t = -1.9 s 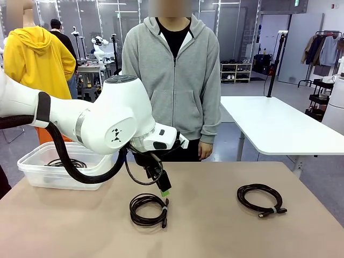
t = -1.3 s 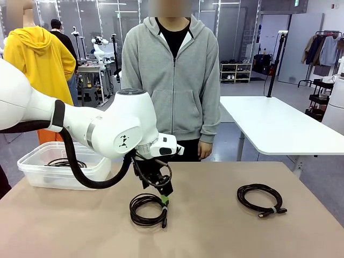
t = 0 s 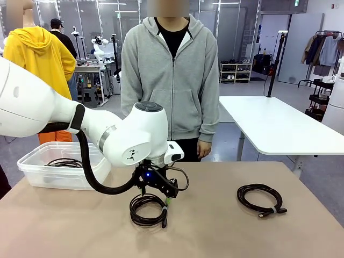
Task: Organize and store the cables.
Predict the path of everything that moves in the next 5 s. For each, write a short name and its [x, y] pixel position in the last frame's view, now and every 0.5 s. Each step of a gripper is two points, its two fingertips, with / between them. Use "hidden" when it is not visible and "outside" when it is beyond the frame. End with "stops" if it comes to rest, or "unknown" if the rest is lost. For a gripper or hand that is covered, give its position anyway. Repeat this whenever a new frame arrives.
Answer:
coiled black cable: [149, 211] [149, 211] [149, 211] [149, 211] [149, 210] [148, 209] [147, 207] [148, 202] [149, 175] [148, 175] [145, 171]
left gripper: [168, 204]/[143, 196] [170, 207]/[145, 201] [175, 207]/[149, 205] [176, 207]/[150, 207] [175, 209]/[151, 210] [170, 211]/[156, 211] [166, 212]/[161, 212] [167, 206]/[161, 206] [169, 178]/[163, 178] [168, 179]/[162, 178] [164, 175]/[159, 174]

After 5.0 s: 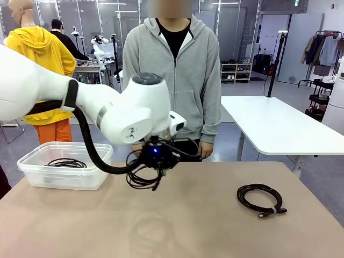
coiled black cable: [145, 171] [103, 147] [68, 135] [54, 134] [44, 136] [45, 146] [51, 157] [58, 160] stops
left gripper: [164, 175]/[159, 174] [125, 151]/[119, 150] [90, 140]/[85, 139] [78, 138]/[73, 138] [67, 141]/[62, 140] [65, 149]/[60, 149] [68, 156]/[61, 156] [74, 155]/[56, 155] [78, 151]/[54, 150] stops

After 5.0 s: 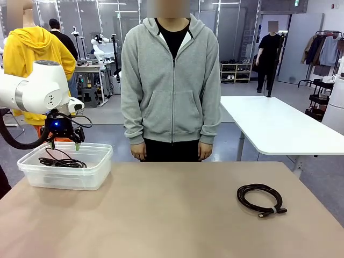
left gripper: [77, 150]/[53, 149] [77, 150]/[53, 149] [77, 150]/[53, 149] [76, 144]/[51, 143] [74, 137]/[48, 138] [44, 139]/[24, 139] [13, 140]/[0, 140] outside outside outside outside
right gripper: outside outside outside outside outside outside outside [324, 135]/[343, 154] [305, 146]/[327, 168] [299, 159]/[319, 181] [287, 172]/[301, 194]

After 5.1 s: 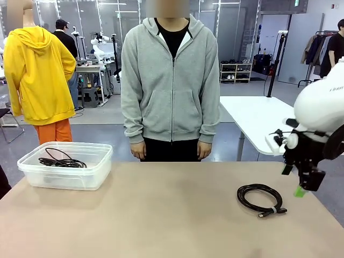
coiled black cable: [261, 200] [261, 200] [261, 200] [261, 200] [261, 200] [261, 200] [261, 200] [265, 199] [269, 189] [269, 174] [253, 164]
right gripper: [284, 174]/[298, 196] [280, 185]/[291, 208] [278, 188]/[290, 211] [273, 192]/[284, 214] [271, 197]/[282, 219] [270, 201]/[280, 221] [272, 206]/[277, 219] [273, 209]/[275, 216] [277, 200]/[278, 206] [277, 185]/[278, 190] [258, 174]/[259, 180]

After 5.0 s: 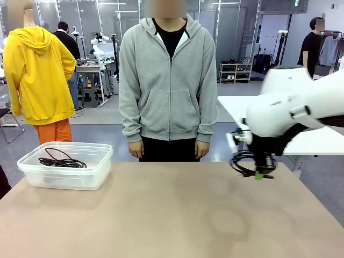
coiled black cable: [253, 164] [209, 169] [178, 176] [166, 188] [165, 196] stops
right gripper: [258, 174]/[259, 180] [211, 178]/[211, 184] [177, 185]/[177, 191] [166, 198]/[166, 203] [166, 207]/[166, 213] [168, 201]/[168, 213] [179, 185]/[177, 202] [209, 174]/[210, 192] [247, 170]/[253, 190] [285, 169]/[294, 192] [328, 174]/[340, 201]

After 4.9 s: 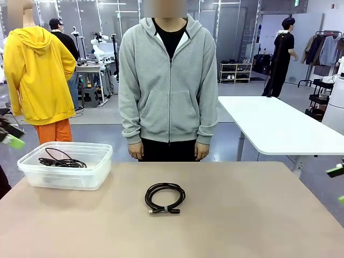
left gripper: [22, 146]/[23, 134] [63, 161]/[67, 146] [109, 184]/[111, 165] [136, 181]/[138, 163] [146, 178]/[149, 160] [147, 178]/[151, 160] [148, 178]/[153, 160] [150, 180]/[153, 162] [152, 184]/[155, 167] [156, 195]/[159, 176] [163, 199]/[164, 181]

